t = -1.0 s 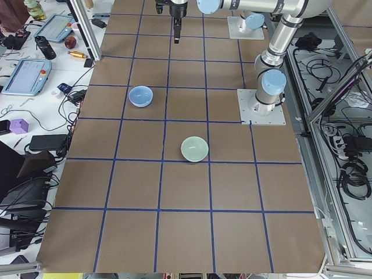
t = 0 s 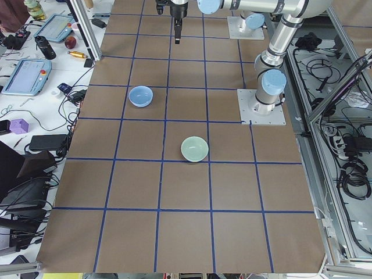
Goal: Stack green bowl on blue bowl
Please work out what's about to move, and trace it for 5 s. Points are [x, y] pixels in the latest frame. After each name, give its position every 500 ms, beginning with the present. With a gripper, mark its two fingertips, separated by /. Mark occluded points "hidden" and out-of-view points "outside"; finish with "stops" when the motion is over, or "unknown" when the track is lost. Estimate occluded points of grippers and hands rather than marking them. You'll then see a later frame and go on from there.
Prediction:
green bowl: [195, 149] [195, 149] [195, 149] [195, 149] [195, 149] [195, 149] [195, 149] [195, 149] [184, 136] [168, 116] [151, 96]
robot gripper: [177, 44]/[177, 41] [176, 54]/[176, 51] [176, 64]/[176, 60] [179, 112]/[179, 108] [184, 139]/[184, 134] [188, 156]/[188, 151] [192, 173]/[192, 167] [193, 168]/[193, 163] [183, 152]/[183, 147] [166, 129]/[166, 126] [150, 107]/[149, 104]

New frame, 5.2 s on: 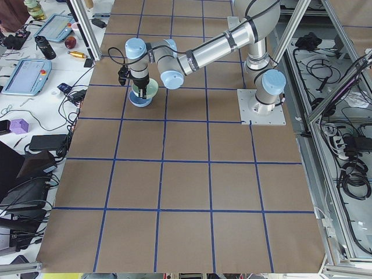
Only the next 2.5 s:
green bowl: [145, 88] [138, 88] [139, 91] [141, 95] stops
robot gripper: [144, 98]/[143, 96] [136, 98]/[136, 96] [137, 100]/[136, 98] [138, 103]/[137, 101] [144, 87]/[143, 83] [151, 70]/[148, 66]

